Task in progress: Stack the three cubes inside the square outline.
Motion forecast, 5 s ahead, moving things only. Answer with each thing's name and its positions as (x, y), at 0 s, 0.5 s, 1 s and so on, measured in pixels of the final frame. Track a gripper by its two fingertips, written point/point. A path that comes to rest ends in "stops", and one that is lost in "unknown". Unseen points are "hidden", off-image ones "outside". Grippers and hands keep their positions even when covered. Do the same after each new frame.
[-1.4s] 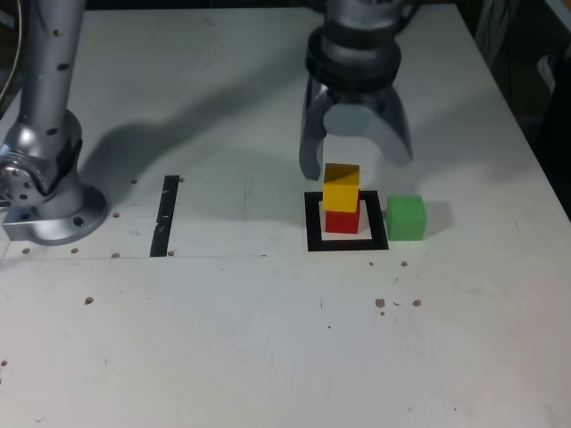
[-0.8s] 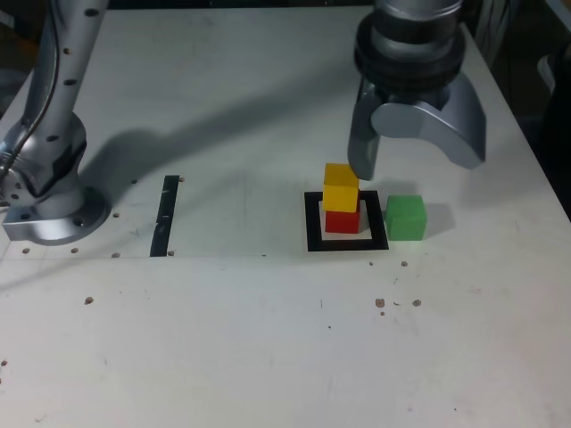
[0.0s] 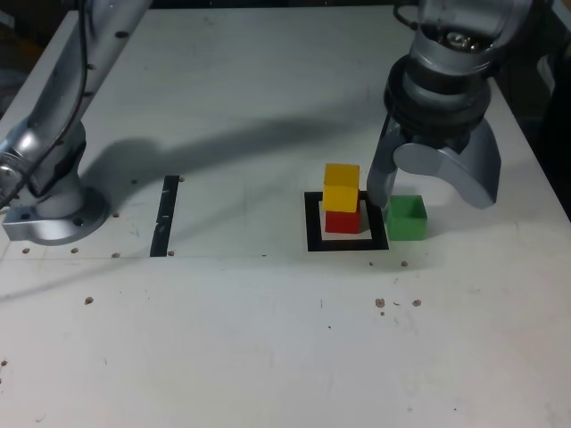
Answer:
green cube: (406, 218) (406, 218) (406, 218) (407, 218) (416, 220) (428, 203) (383, 133) (339, 141) (337, 149) (339, 154) (341, 156)
gripper: (476, 213)/(390, 191) (463, 227)/(383, 200) (450, 238)/(381, 212) (415, 231)/(381, 218) (415, 229)/(392, 221) (440, 205)/(429, 200) (380, 136)/(368, 133) (336, 146)/(324, 142) (334, 155)/(321, 152) (340, 164)/(322, 159) (397, 177)/(320, 156)

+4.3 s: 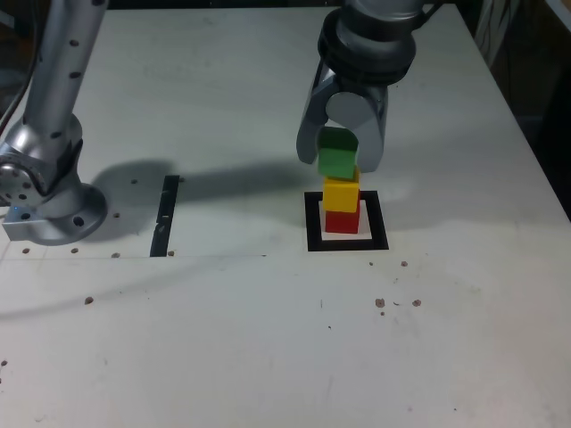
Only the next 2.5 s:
gripper: (336, 159)/(322, 155) (379, 175)/(323, 160) (397, 178)/(318, 156) (323, 122)/(241, 103) (237, 135)/(155, 127) (198, 201)/(122, 186)

